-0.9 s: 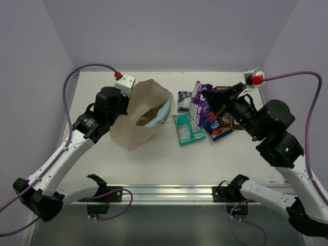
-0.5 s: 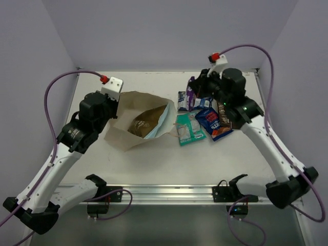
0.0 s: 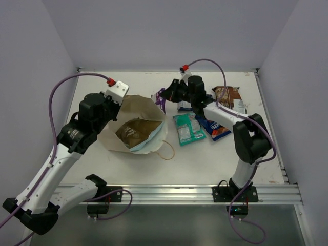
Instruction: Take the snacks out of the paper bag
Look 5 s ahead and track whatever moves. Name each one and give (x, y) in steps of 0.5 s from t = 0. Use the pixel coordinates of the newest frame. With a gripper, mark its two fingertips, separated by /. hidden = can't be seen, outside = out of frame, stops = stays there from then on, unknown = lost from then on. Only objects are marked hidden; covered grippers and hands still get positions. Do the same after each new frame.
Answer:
paper bag: (134, 124) (136, 125) (135, 126) (135, 126) (135, 126) (135, 126) (135, 126) (135, 122) (135, 118) (129, 112) (117, 107)
purple snack packet: (159, 100) (168, 116) hidden (165, 116) stops
brown and light blue chip bag: (138, 133) (139, 132) (138, 132) (137, 133) (137, 133) (137, 133) (137, 130) (140, 131) (158, 122) (198, 100) (172, 131)
robot's left gripper: (117, 101)/(117, 101) (122, 104)/(123, 104) (125, 106)/(125, 106) (128, 107)/(128, 107) (130, 108)/(131, 109) (131, 109)/(131, 109) (131, 111)/(131, 111) (129, 112)/(129, 112) (126, 108)/(126, 108) (122, 104)/(122, 104) (104, 95)/(105, 95)
robot's right gripper: (160, 95)/(161, 95) (178, 101)/(191, 97) (161, 132)/(165, 112) (152, 149)/(150, 131) (146, 147)/(144, 130) (145, 149)/(142, 132) (143, 142)/(142, 137) (144, 131)/(144, 130) (172, 115)/(172, 114) (229, 97)/(230, 97) (179, 120)/(179, 120)

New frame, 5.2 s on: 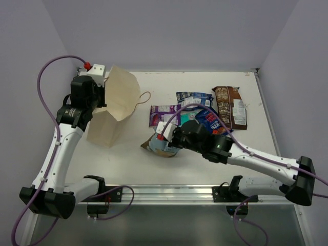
paper bag: (113, 106) (113, 105) (114, 102) (114, 97) (111, 94) (108, 93) stops
purple snack packet: (165, 116) (165, 115) (167, 112) (169, 107) stops
brown and light blue chip bag: (161, 143) (153, 139) (158, 131) (163, 129) stops
robot's left gripper: (102, 95)/(103, 95) (98, 94)/(99, 94) (99, 93)/(99, 93) (100, 86)/(100, 86) (95, 86)/(100, 85) (80, 81)/(98, 77) (68, 80)/(89, 77) (62, 88)/(88, 88) (53, 95)/(81, 94) (46, 97)/(76, 95) (45, 101)/(75, 99)
robot's right gripper: (167, 134)/(167, 134) (157, 165)/(157, 165) (162, 148)/(163, 146) (161, 153)/(171, 134) (180, 150)/(192, 131) (184, 149)/(197, 131) (196, 130)/(214, 117) (227, 88)/(253, 87) (256, 83)/(282, 89) (276, 104)/(303, 109) (273, 110)/(301, 113)

